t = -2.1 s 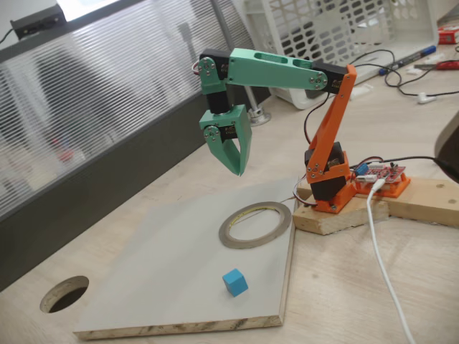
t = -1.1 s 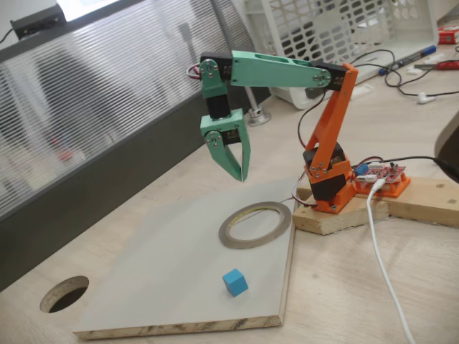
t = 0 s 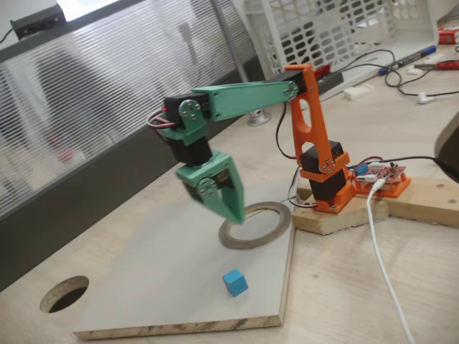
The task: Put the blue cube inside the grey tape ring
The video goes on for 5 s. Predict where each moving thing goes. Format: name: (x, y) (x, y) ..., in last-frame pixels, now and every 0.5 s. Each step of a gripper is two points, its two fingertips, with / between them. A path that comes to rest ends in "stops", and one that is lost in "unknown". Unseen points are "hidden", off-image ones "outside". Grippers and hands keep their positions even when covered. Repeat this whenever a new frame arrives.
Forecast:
gripper: (248, 238)/(247, 237) (236, 253)/(235, 252) (237, 254)/(236, 253) (241, 253)/(226, 238) (239, 230)/(205, 199) (240, 230)/(205, 199) (240, 230)/(205, 199) (245, 242)/(209, 208) (262, 266)/(221, 226) (263, 267)/(221, 227) (257, 282)/(223, 245)

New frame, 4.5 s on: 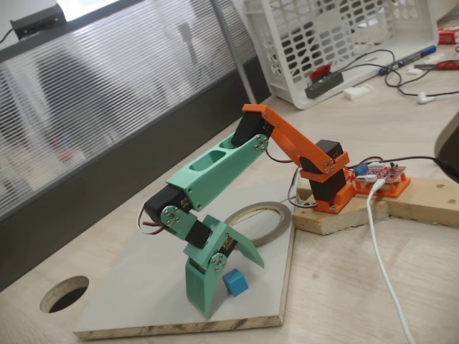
blue cube: (235, 282) (232, 285) (228, 288) (216, 262) (199, 231) (186, 206) (196, 187) (235, 200) (245, 206) (249, 209) (248, 212)
gripper: (263, 267)/(221, 227) (257, 282)/(223, 245) (249, 308)/(238, 293) (246, 306)/(241, 299) (210, 264)/(207, 259) (181, 222)/(184, 217) (193, 201)/(197, 197) (245, 215)/(248, 210) (257, 229)/(260, 224) stops

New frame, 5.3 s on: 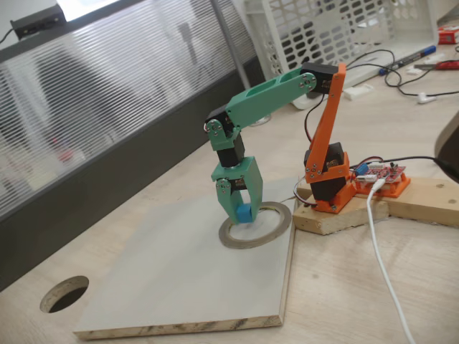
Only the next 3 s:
gripper: (256, 230)/(263, 219) (267, 221)/(287, 184) (258, 195)/(279, 160) (258, 178)/(280, 143) (264, 186)/(271, 174) (264, 185)/(265, 183) (264, 185)/(266, 182)

